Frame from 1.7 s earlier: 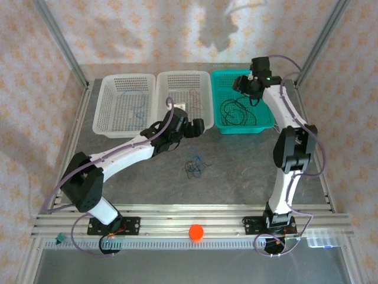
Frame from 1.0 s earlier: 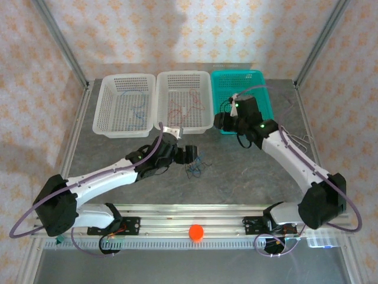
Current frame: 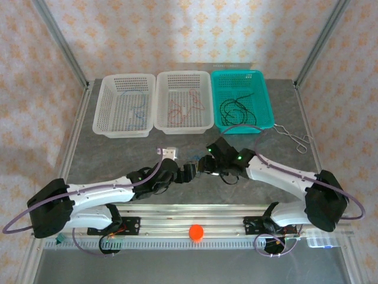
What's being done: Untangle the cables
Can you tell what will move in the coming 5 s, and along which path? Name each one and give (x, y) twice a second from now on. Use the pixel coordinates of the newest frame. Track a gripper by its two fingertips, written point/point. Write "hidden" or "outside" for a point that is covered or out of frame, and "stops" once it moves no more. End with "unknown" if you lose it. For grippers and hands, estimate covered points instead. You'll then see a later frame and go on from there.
thin blue cable: (196, 164) (196, 164) (195, 164) (195, 164) (196, 165) (196, 165) (196, 165) (196, 165) (196, 163) (190, 159) (188, 157)
thin black cable: (198, 167) (197, 167) (197, 167) (197, 167) (197, 167) (197, 167) (197, 167) (197, 167) (195, 164) (190, 156) (186, 150)
thin black cable: (191, 170) (191, 170) (191, 170) (191, 170) (191, 170) (191, 170) (191, 170) (191, 170) (191, 166) (188, 159) (185, 154)
robot's left gripper: (175, 166)/(193, 166) (169, 166)/(185, 163) (167, 166)/(182, 162) (175, 164)/(183, 163) (182, 164)/(187, 164) (187, 165)/(193, 166) (184, 163)/(191, 163) (184, 163)/(191, 164) (188, 160)/(188, 160) (186, 148)/(186, 148) (184, 143)/(184, 143)
robot's right gripper: (201, 167)/(210, 168) (201, 169)/(207, 170) (197, 170)/(205, 170) (198, 166)/(205, 166) (203, 161)/(209, 162) (202, 161)/(208, 162) (202, 161)/(208, 162) (202, 162)/(208, 162) (204, 157)/(210, 158) (213, 138)/(225, 142) (202, 147)/(216, 144)

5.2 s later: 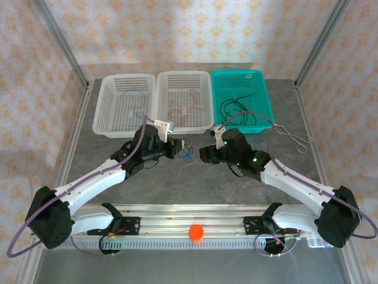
thin blue cable: (188, 157) (187, 158) (188, 158) (188, 159) (189, 158) (190, 157) (195, 153) (196, 155) (197, 159) (194, 158) (184, 154)
thin black cable: (186, 149) (186, 150) (187, 150) (187, 151) (187, 150) (188, 148) (191, 143) (191, 145) (190, 147) (190, 146) (185, 142)
thin black cable: (184, 153) (185, 154) (186, 155) (186, 155) (186, 155) (188, 153) (192, 150) (192, 152) (191, 155) (191, 154) (180, 154)
robot's left gripper: (183, 142)/(183, 142) (186, 144)/(186, 144) (187, 143)/(187, 143) (187, 146)/(187, 146) (187, 145)/(187, 145) (183, 141)/(187, 142) (171, 136)/(180, 138) (178, 141)/(185, 144) (182, 141)/(187, 143) (185, 140)/(186, 140) (182, 135)/(182, 135)
robot's right gripper: (201, 151)/(209, 148) (192, 154)/(199, 151) (189, 153)/(196, 149) (187, 151)/(194, 148) (187, 150)/(190, 148) (190, 146)/(190, 146) (195, 140)/(195, 140) (193, 144)/(193, 144) (191, 147)/(192, 147) (193, 147)/(193, 147) (193, 147)/(197, 145)

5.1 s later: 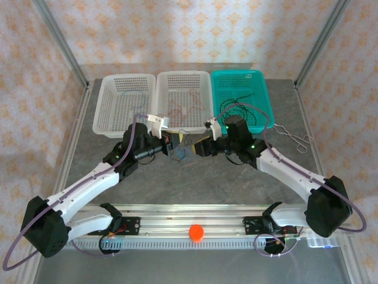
thin blue cable: (181, 153) (187, 164) (189, 166) (188, 172) stops
thin black cable: (184, 141) (184, 142) (186, 140) (193, 132) (184, 123) (185, 115) (196, 116) (195, 117) (195, 120) (203, 114) (229, 109)
thin black cable: (177, 154) (178, 157) (182, 162) (182, 173) stops
robot's left gripper: (182, 135)/(182, 135) (181, 133)/(181, 134) (184, 133)/(184, 133) (187, 126)/(187, 126) (176, 114)/(176, 114) (178, 107)/(178, 107) (192, 108)/(192, 108) (193, 107)/(193, 107) (194, 111)/(194, 111) (192, 106)/(195, 111) (166, 98)/(185, 107)
robot's right gripper: (193, 147)/(198, 144) (190, 146)/(198, 139) (183, 144)/(191, 140) (184, 149)/(190, 148) (202, 149)/(208, 149) (233, 120)/(241, 121) (220, 116)/(231, 112) (200, 124)/(206, 112) (198, 118)/(199, 114) (202, 110)/(202, 110) (235, 99)/(235, 99)

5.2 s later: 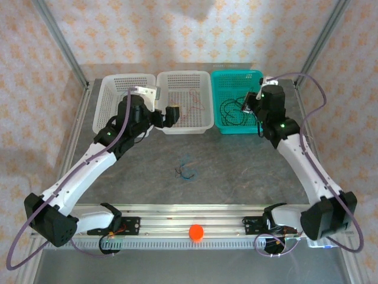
thin blue cable: (188, 169) (188, 169) (188, 169) (188, 169) (188, 169) (188, 169) (188, 169) (188, 169) (186, 164) (189, 155) (193, 149)
thin black cable: (243, 108) (239, 109) (235, 110) stops
thin black cable: (182, 173) (182, 173) (182, 173) (182, 173) (182, 173) (182, 173) (182, 173) (182, 172) (179, 168) (185, 163) (190, 159)
robot's left gripper: (155, 102)/(177, 107) (154, 130)/(174, 131) (158, 145)/(176, 146) (169, 149)/(182, 153) (160, 146)/(174, 147) (142, 149)/(151, 143) (139, 147)/(147, 140) (141, 150)/(149, 143) (153, 156)/(162, 151) (168, 156)/(177, 155) (177, 161)/(188, 164)
robot's right gripper: (250, 95)/(250, 95) (252, 91)/(252, 91) (240, 93)/(247, 95) (229, 92)/(236, 93) (195, 139)/(205, 139) (181, 149)/(190, 151) (181, 153)/(189, 154) (182, 156)/(182, 156) (183, 142)/(183, 142) (188, 135)/(188, 135) (193, 131)/(193, 131)

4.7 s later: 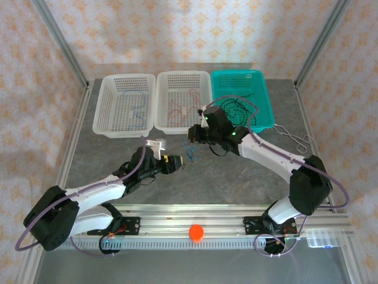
thin blue cable: (190, 151) (193, 149) (194, 149) (195, 145) (196, 140) hidden hidden (204, 111) (170, 102) (128, 102) (126, 114)
thin black cable: (187, 160) (191, 160) (191, 160) (191, 158) (191, 156) (180, 156) (162, 158) (143, 140) (115, 123) (106, 122) (128, 115)
robot's left gripper: (172, 157)/(182, 158) (182, 162)/(193, 166) (187, 162)/(195, 166) (188, 163)/(193, 166) (185, 163)/(186, 163) (170, 164)/(171, 164) (164, 162)/(164, 162) (155, 144)/(155, 144) (122, 126)/(122, 126) (116, 125)/(116, 125) (137, 120)/(137, 120)
robot's right gripper: (189, 134)/(189, 134) (193, 131)/(193, 131) (193, 132)/(193, 132) (192, 130)/(192, 130) (201, 118)/(201, 118) (227, 104)/(227, 105) (261, 87)/(261, 87) (228, 87)/(228, 87) (170, 79)/(170, 79) (128, 81)/(134, 82) (142, 75)/(153, 74)

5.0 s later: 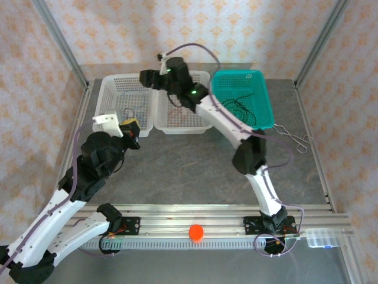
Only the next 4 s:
thin black cable: (128, 115) (170, 110) (191, 100) (199, 101) (223, 105) (232, 113) stops
robot's left gripper: (136, 120)/(136, 120) (173, 116)/(173, 116) (191, 106)/(191, 106) (199, 109)/(199, 109) (174, 102)/(192, 118) (118, 125)/(141, 123) (101, 146)/(123, 139) (101, 143)/(123, 137) (105, 131)/(126, 126)
robot's right gripper: (141, 75)/(152, 75) (199, 76)/(217, 74) (206, 95)/(217, 98) (198, 102)/(201, 104) (226, 96)/(226, 96) (241, 101)/(258, 108) (255, 122)/(273, 131) (254, 129)/(275, 135) (257, 132)/(277, 137)

